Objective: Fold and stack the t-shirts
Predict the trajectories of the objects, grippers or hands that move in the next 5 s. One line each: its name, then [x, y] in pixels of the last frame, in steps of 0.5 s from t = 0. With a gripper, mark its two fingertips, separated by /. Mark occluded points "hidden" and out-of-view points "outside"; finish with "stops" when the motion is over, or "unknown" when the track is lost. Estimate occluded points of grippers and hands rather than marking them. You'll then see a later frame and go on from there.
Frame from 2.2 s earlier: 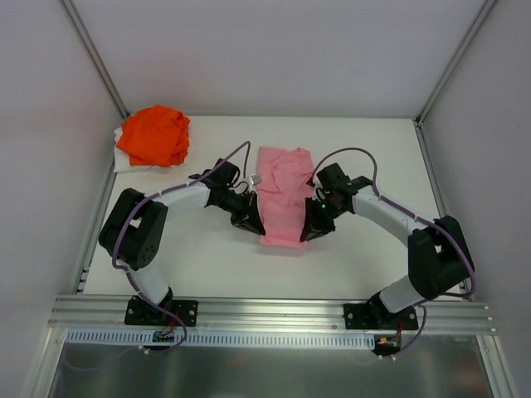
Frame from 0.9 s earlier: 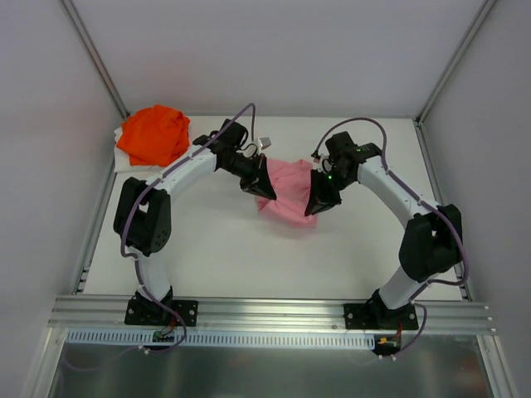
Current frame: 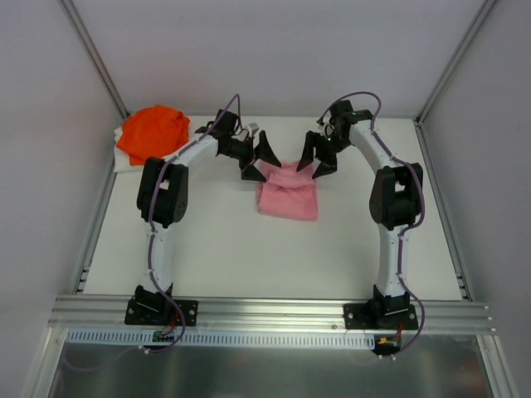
robot's left gripper: [266, 179]/[280, 164] [253, 155]/[269, 146] [243, 170]/[261, 164] [242, 172]/[260, 167] [240, 172]/[259, 168] [240, 173]/[258, 169] [239, 177]/[257, 173] [237, 175]/[255, 174] [252, 170]/[254, 170] [269, 169]/[269, 169] [276, 175]/[276, 175]
robot's right gripper: [299, 171]/[313, 177] [302, 162]/[323, 171] [312, 212]/[312, 212] [291, 203]/[291, 203] [283, 181]/[283, 181] [293, 166]/[293, 166] [288, 157]/[288, 157] [272, 145]/[294, 149] [302, 158]/[328, 157] [303, 183]/[328, 183] [300, 183]/[325, 183]

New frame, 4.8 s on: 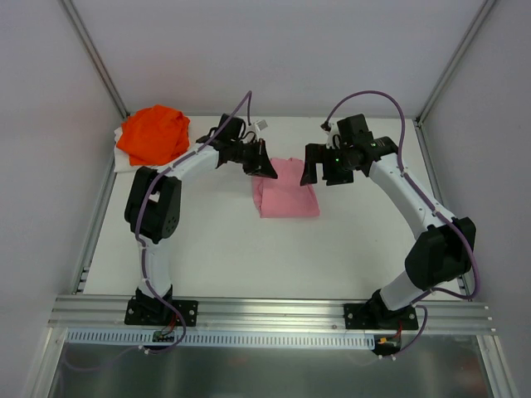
robot's left gripper: [277, 176]/[277, 176] [277, 167]/[278, 167] [275, 167]/[276, 167] [265, 181]/[265, 181] [267, 162]/[267, 162] [259, 161]/[260, 161] [256, 168]/[257, 168] [258, 171]/[258, 171] [247, 192]/[248, 191] [243, 199]/[259, 195] [243, 205]/[259, 193]
robot's right gripper: [302, 183]/[327, 183] [299, 185]/[323, 185] [299, 186]/[324, 186] [299, 186]/[322, 187] [300, 194]/[324, 194] [307, 196]/[307, 196] [291, 185]/[291, 185] [286, 196]/[290, 197] [280, 178]/[302, 183] [286, 175]/[309, 179] [297, 175]/[320, 178]

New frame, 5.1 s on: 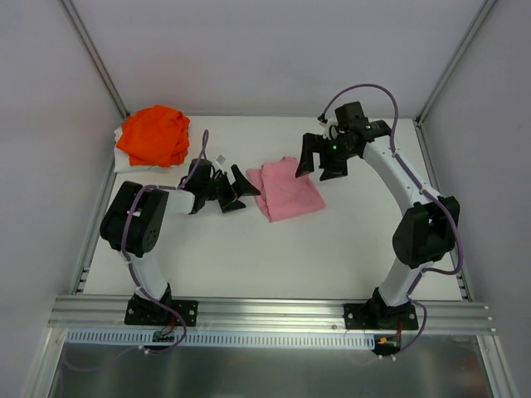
pink t-shirt: [285, 190] [286, 190] [288, 190] [288, 190] [291, 189] [295, 187] [295, 186] [295, 186] [270, 184] [247, 171] [224, 161]
robot's left gripper: [245, 204]/[259, 192] [261, 199]/[271, 186] [261, 200]/[275, 190] [255, 202]/[271, 194] [263, 197]/[278, 188] [268, 196]/[278, 190] [274, 193]/[274, 193] [271, 191]/[272, 191] [247, 183]/[248, 183] [228, 165]/[229, 165] [214, 155]/[215, 155]
robot's right gripper: [297, 176]/[321, 179] [298, 179]/[321, 182] [298, 180]/[322, 184] [300, 192]/[324, 196] [303, 192]/[327, 195] [304, 192]/[328, 195] [304, 192]/[329, 195] [304, 192]/[329, 195] [303, 189]/[327, 191] stops

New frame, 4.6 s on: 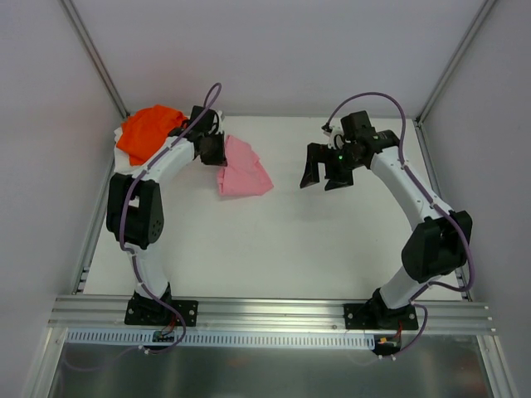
pink t-shirt: [243, 169] [221, 160] [203, 158] [192, 151] [181, 144] [171, 134] [164, 125] [155, 123] stops
robot's left gripper: [225, 164]/[226, 164] [208, 150]/[209, 150] [190, 150]/[192, 150] [177, 141]/[178, 141] [158, 135]/[159, 135] [157, 120]/[159, 119] [141, 113]/[142, 113] [127, 113]/[129, 113] [122, 112]/[123, 112] [115, 125]/[133, 117] [113, 125]/[138, 113]
robot's right gripper: [302, 186]/[325, 188] [304, 187]/[328, 190] [306, 187]/[329, 189] [307, 190]/[330, 192] [308, 197]/[331, 200] [309, 204]/[332, 207] [308, 205]/[331, 210] [306, 198]/[329, 203] stops

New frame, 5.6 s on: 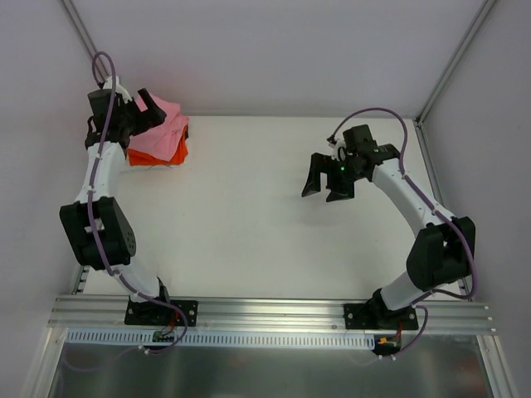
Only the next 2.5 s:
robot's left gripper: [140, 123]/[164, 113] [168, 138]/[196, 136] [154, 163]/[186, 164] [143, 177]/[177, 178] [140, 179]/[175, 182] [145, 172]/[179, 176]
robot's right gripper: [303, 195]/[326, 199] [314, 188]/[339, 189] [329, 196]/[357, 194] [341, 191]/[372, 189] [339, 193]/[370, 189] [339, 197]/[370, 193]

